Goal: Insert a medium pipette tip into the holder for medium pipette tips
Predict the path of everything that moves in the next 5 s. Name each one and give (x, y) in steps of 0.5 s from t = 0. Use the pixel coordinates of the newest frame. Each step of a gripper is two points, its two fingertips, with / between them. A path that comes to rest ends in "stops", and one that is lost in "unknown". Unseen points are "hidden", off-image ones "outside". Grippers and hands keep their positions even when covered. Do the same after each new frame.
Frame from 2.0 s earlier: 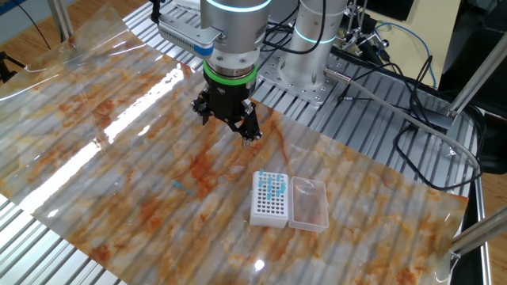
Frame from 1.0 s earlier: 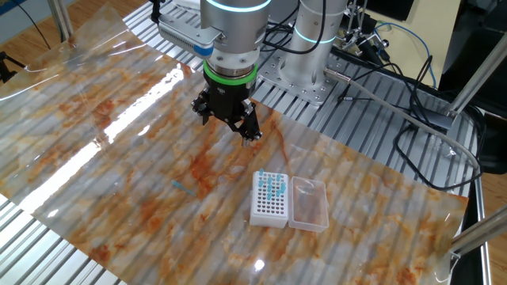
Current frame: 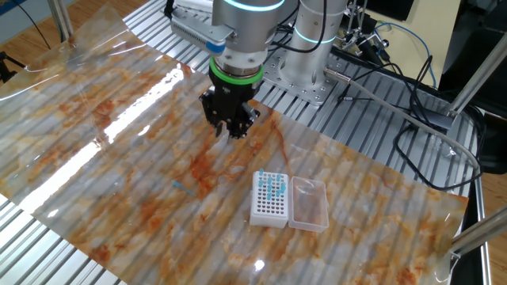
gripper: (232, 141)/(218, 133) (225, 138)/(225, 137) (222, 142)/(222, 142) (216, 150)/(216, 150) (209, 159)/(209, 159) (207, 168)/(207, 168) (207, 175)/(207, 175) (206, 179)/(206, 179) stops

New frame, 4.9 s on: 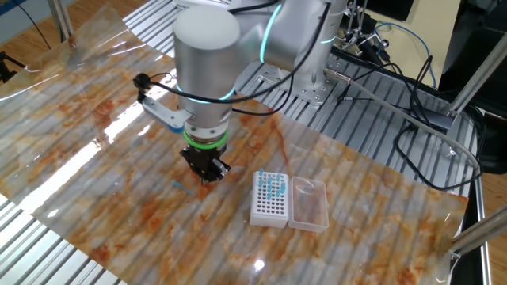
gripper: (205, 182)/(205, 182) (204, 182)/(204, 182) (201, 179)/(201, 179) (197, 173)/(197, 173) (192, 170)/(192, 170) (190, 169)/(190, 169) (188, 169)/(188, 169) (184, 170)/(184, 169) (183, 172)/(184, 166) stops

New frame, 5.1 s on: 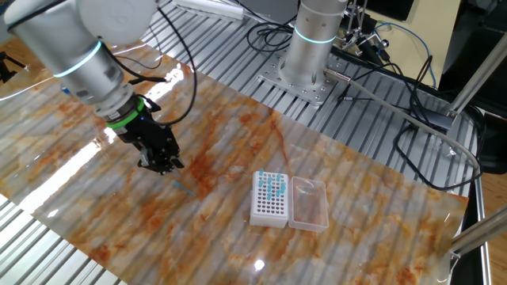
gripper: (178, 175)/(181, 168) (177, 176)/(180, 170) (175, 178)/(178, 172) (174, 180)/(177, 174) stops

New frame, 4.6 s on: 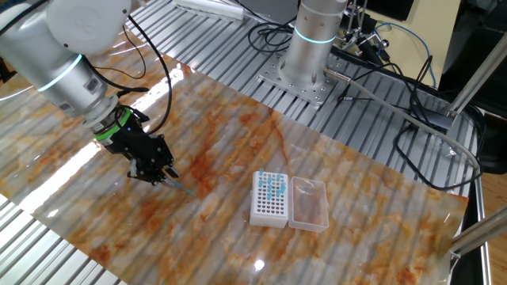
light blue pipette tip: (184, 188) (184, 188) (184, 188) (184, 188) (184, 188) (184, 187) (185, 187) (186, 185) (192, 184) (200, 183) (209, 184)
gripper: (173, 184)/(176, 178) (173, 184)/(177, 178) (174, 185)/(177, 179) (174, 185)/(178, 179) (175, 186)/(178, 179) (175, 185)/(177, 181) (176, 183)/(176, 182) (176, 181)/(177, 179) (184, 179)/(185, 177) (196, 179)/(196, 177) (205, 181)/(206, 179)

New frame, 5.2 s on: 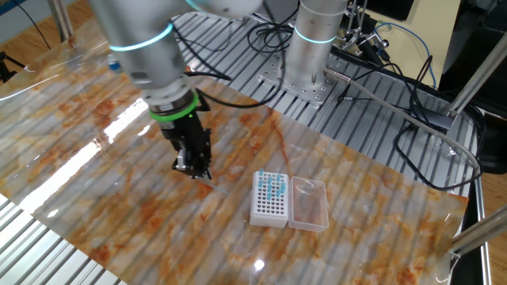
light blue pipette tip: (213, 185) (225, 185) (236, 185) (242, 185) (246, 186) (246, 187) (247, 189) (248, 190) stops
gripper: (207, 181)/(208, 180) (219, 180)/(220, 178) (226, 178)/(227, 176) (232, 178)/(233, 176) (239, 180)/(239, 178) (239, 181)/(240, 179) (241, 183)/(242, 181) (244, 184)/(245, 182) (245, 187)/(246, 185) stops

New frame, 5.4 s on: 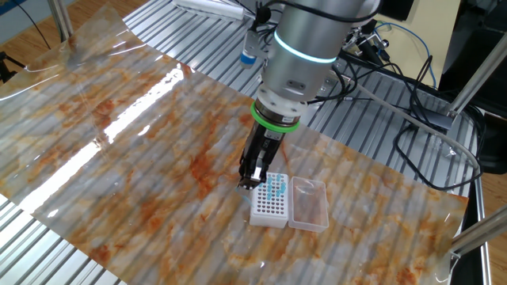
light blue pipette tip: (246, 196) (246, 196) (246, 197) (246, 197) (246, 198) (247, 198) (247, 199) (248, 199) (249, 199) (250, 200) (236, 224)
gripper: (243, 193)/(243, 191) (243, 193)/(243, 191) (244, 195)/(244, 193) (245, 196)/(245, 194) (246, 196)/(246, 194) (247, 197)/(247, 195) (248, 196)/(248, 195) (250, 196)/(250, 194) stops

